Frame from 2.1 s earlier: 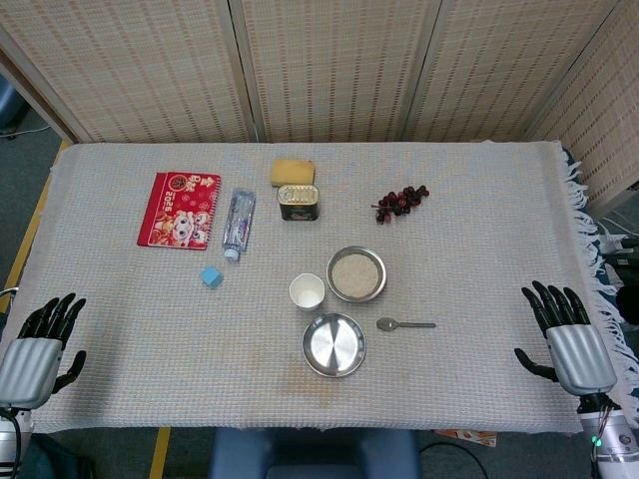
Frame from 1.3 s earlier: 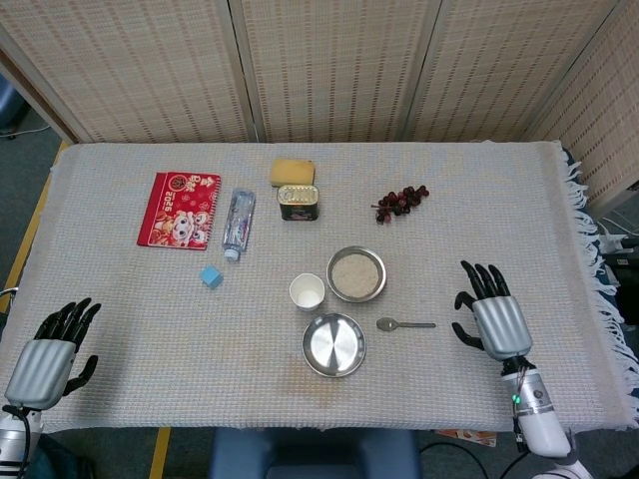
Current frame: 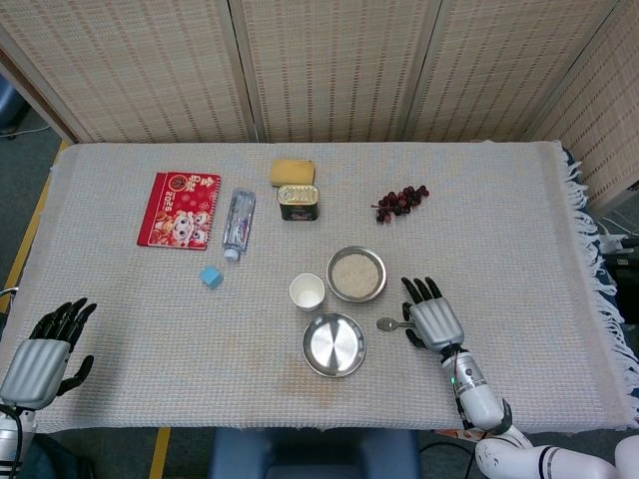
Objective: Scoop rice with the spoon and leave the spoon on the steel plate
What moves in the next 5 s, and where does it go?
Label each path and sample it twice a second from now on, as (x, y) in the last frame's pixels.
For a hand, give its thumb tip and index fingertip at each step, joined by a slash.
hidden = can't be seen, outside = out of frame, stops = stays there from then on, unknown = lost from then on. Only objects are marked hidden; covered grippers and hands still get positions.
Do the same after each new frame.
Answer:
metal spoon: (404, 324) (405, 326) (406, 326) (406, 322) (407, 321) (410, 313) (416, 288) (401, 271) (387, 267) (381, 272) (379, 274)
right robot hand: (407, 330)/(406, 319) (406, 330)/(406, 321) (406, 329)/(406, 321) (408, 326)/(406, 318) (409, 325)/(408, 317) (412, 317)/(411, 308) (417, 291)/(415, 282) (399, 276)/(394, 267) (383, 275)/(378, 264) (379, 279)/(375, 269) (380, 279)/(377, 269)

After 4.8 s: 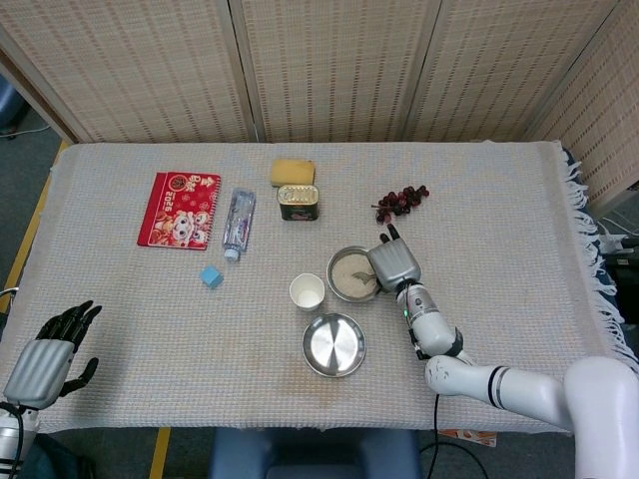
metal spoon: (379, 275) (379, 272) (377, 269) (342, 272) (328, 280) (327, 277) (324, 277) (326, 279) (334, 294) (348, 326) (340, 337)
left robot hand: (96, 359)/(101, 306) (94, 357)/(100, 304) (94, 355)/(98, 302) (87, 356)/(91, 303) (81, 357)/(83, 303) stops
right robot hand: (379, 280)/(375, 270) (380, 276)/(378, 267) (377, 273)/(377, 265) (345, 276)/(344, 268) (330, 284)/(327, 275) (326, 281)/(320, 273) (320, 284)/(314, 275) (321, 286)/(313, 275) (332, 299)/(322, 288) (353, 331)/(347, 319) (345, 339)/(337, 329)

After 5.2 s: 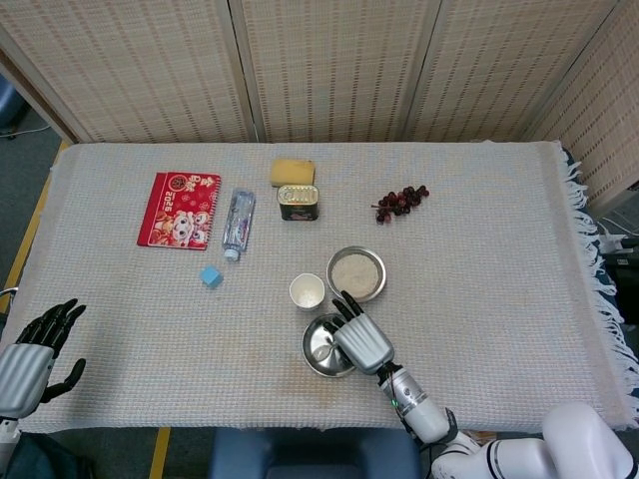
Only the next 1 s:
right robot hand: (341, 342)/(333, 332) (358, 339)/(333, 298) (533, 333)/(547, 275)

